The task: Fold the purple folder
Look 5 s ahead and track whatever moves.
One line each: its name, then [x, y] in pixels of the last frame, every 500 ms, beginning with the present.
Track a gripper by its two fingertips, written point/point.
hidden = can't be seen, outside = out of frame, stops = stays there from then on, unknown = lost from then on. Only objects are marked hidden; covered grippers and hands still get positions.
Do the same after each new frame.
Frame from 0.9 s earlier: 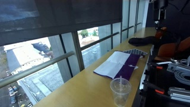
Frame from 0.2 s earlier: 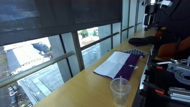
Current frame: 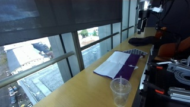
purple folder: [118, 65] [118, 65] [118, 65] [118, 65] [118, 65] [118, 65] [117, 65] [118, 62] [121, 56] [122, 51] [122, 53]
gripper: [142, 32]/[139, 34] [128, 40]/[125, 41] [125, 44]/[121, 45] [123, 48]/[120, 48] [121, 51]/[119, 52] [120, 52]/[119, 52] [117, 51]/[117, 51] [116, 47]/[116, 47] [116, 38]/[116, 38] [115, 36]/[115, 36] [115, 40]/[115, 40]

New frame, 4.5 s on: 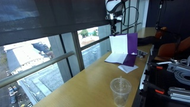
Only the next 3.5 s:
purple folder: [123, 51] [122, 53] [122, 56] [122, 58] stops
gripper: [115, 36]/[115, 36] [115, 40]/[115, 40] [112, 40]/[111, 42] [114, 33]/[110, 36] [128, 29]/[123, 31] [132, 25]/[127, 27] [135, 20]/[130, 22] [135, 20]/[130, 22]

